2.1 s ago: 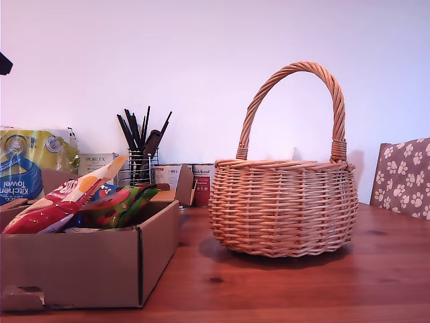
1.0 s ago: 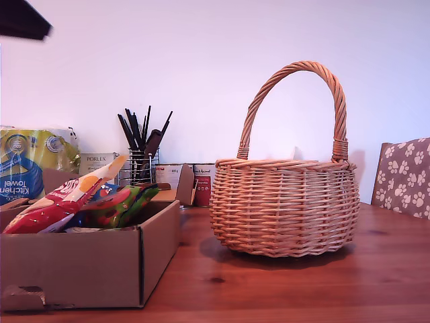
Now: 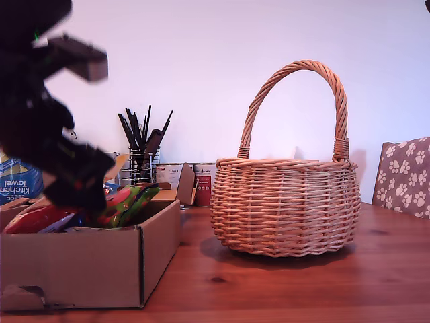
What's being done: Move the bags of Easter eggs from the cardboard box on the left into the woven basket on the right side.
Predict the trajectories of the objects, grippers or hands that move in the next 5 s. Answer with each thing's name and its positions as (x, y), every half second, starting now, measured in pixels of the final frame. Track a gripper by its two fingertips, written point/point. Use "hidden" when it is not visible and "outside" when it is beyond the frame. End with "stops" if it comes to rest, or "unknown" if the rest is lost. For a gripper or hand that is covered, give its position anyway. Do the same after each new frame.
red and cream Maltesers bag: (64, 202) (57, 196) (86, 150) (171, 108) (225, 131) (222, 174) (207, 211) (186, 270) (181, 283) (180, 284) (176, 275)
blue and green sweets bag: (106, 207) (101, 205) (98, 205) stops
white sweets bag: (81, 246) (65, 245) (57, 244) (55, 244) (55, 244) (55, 244) (55, 244) (55, 244) (55, 244) (55, 244) (51, 243)
woven basket: (286, 188) (286, 188) (286, 188) (285, 188) (277, 188) stops
left gripper: (101, 211)/(55, 201) (78, 202)/(60, 198) (100, 142)/(95, 140) (178, 61)/(174, 59) (231, 77)/(226, 76) (245, 104)/(240, 104) (251, 98)/(246, 100) (201, 86)/(197, 88) (161, 102)/(157, 105) (127, 127)/(123, 129) (115, 135)/(111, 138)
right gripper: (427, 4)/(429, 10) (427, 4)/(429, 10) (427, 4)/(429, 10) (427, 4)/(429, 10) (427, 4)/(429, 10) (425, 9)/(428, 16) (421, 17)/(427, 26) (395, 39)/(401, 49) (345, 100)/(362, 129) (291, 169)/(320, 221) (252, 201)/(280, 256)

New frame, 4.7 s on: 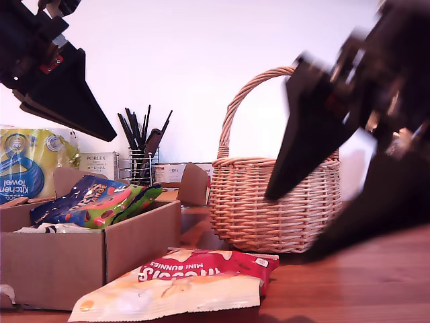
red and cream Maltesers bag: (180, 284) (174, 268) (167, 253) (159, 233) (180, 179) (196, 144) (209, 195) (196, 240) (175, 280) (171, 288) (173, 290)
white sweets bag: (55, 244) (48, 243) (42, 242) (37, 241) stops
left gripper: (114, 137)/(110, 139) (116, 135)/(112, 137) (119, 133)/(115, 135) (119, 132)/(115, 135) (110, 134)/(106, 136) (102, 134)/(98, 137) (103, 134)/(99, 137) (104, 133)/(100, 136) (106, 133)/(102, 135) (107, 133)/(103, 135) (110, 130)/(106, 133)
right gripper: (269, 197)/(304, 258) (240, 204)/(263, 254) (212, 211)/(223, 251) (198, 212)/(198, 228) (199, 139)/(196, 144) (209, 86)/(207, 91) (237, 17)/(239, 21) (233, 57)/(238, 61) (220, 127)/(229, 131) (190, 218)/(196, 222) (200, 257)/(197, 269)

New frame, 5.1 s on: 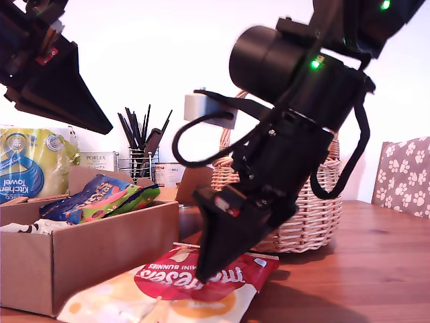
red and cream Maltesers bag: (173, 291) (157, 295) (139, 295) (152, 286) (176, 187) (237, 142) (259, 144) (259, 141) stops
right gripper: (207, 266)/(200, 281) (202, 278)/(188, 299) (196, 295)/(190, 308) (214, 278)/(211, 286) (221, 158)/(218, 162) (259, 84)/(255, 87) (288, 53)/(285, 56) (266, 32)/(268, 36) (257, 70)/(257, 76) (253, 134)/(247, 141) (256, 115)/(251, 120)

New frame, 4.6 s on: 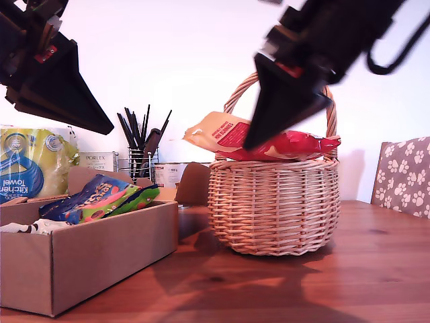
red and cream Maltesers bag: (259, 140) (259, 141) (259, 141) (260, 139) (265, 144) (271, 158) (275, 172) stops
woven basket: (275, 188) (275, 188) (275, 188) (275, 188) (277, 187) (281, 187) (285, 185) (285, 185) (285, 185) (287, 184) (290, 183)
left gripper: (112, 129)/(107, 132) (112, 129)/(107, 132) (112, 129)/(107, 132) (112, 129)/(107, 132) (111, 130)/(107, 133) (109, 133)/(105, 136) (107, 136)/(103, 139) (109, 133)/(105, 137) stops
right gripper: (253, 140)/(247, 148) (256, 112)/(251, 117) (259, 83)/(256, 85) (261, 127)/(259, 130) (262, 148)/(262, 151) (263, 154)/(267, 157) (261, 98)/(265, 102) (256, 110)/(258, 113) (267, 148)/(265, 154) (265, 162)/(255, 171) (263, 167)/(254, 177)

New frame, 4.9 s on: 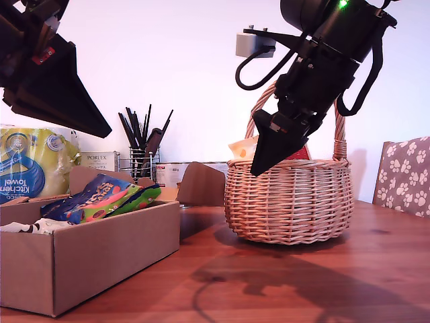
red and cream Maltesers bag: (278, 171) (279, 172) (281, 174) (282, 175) (276, 169) (272, 166) stops
blue and green sweets bag: (99, 201) (99, 201) (99, 201) (99, 201) (99, 201) (99, 201) (99, 201) (99, 201) (99, 201) (104, 199) (108, 197)
woven basket: (290, 183) (293, 184) (297, 186) (300, 187) (293, 193) (289, 195) stops
left gripper: (110, 133)/(105, 136) (110, 133)/(105, 136) (110, 133)/(105, 136) (110, 133)/(105, 136) (110, 133)/(105, 136) (110, 131)/(106, 135) (97, 123)/(93, 126) (95, 126)/(91, 129) (126, 155)/(121, 156) (125, 176)/(121, 174) (124, 198)/(121, 193)
right gripper: (263, 166)/(254, 175) (264, 173)/(254, 184) (264, 181)/(254, 193) (265, 188)/(255, 203) (251, 160)/(257, 168) (246, 103)/(264, 113) outside outside (408, 0)/(411, 2) stops

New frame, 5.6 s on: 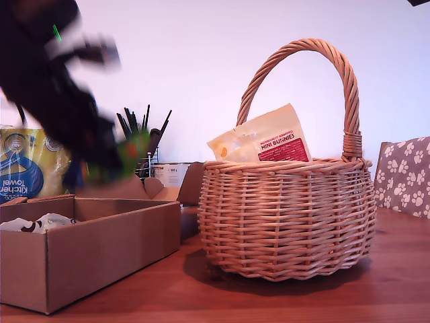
red and cream Maltesers bag: (269, 166) (269, 166) (264, 180) (267, 177) (267, 175) (268, 171) stops
blue and green sweets bag: (106, 160) (195, 71) (249, 91) (298, 119) (318, 169) (322, 182) stops
white sweets bag: (38, 236) (38, 236) (38, 236) (38, 236) (38, 236) (38, 236) (38, 236) (38, 236) (38, 236) (38, 241) (38, 245)
left gripper: (120, 172)/(117, 167) (210, 74)/(205, 71) (265, 102)/(259, 100) (312, 128)/(306, 125) (329, 128)/(306, 130) (291, 91)/(283, 93) (177, 59)/(171, 61) (58, 90)/(50, 93) (77, 185)/(45, 183) (83, 225)/(54, 221) (87, 244)/(64, 240)

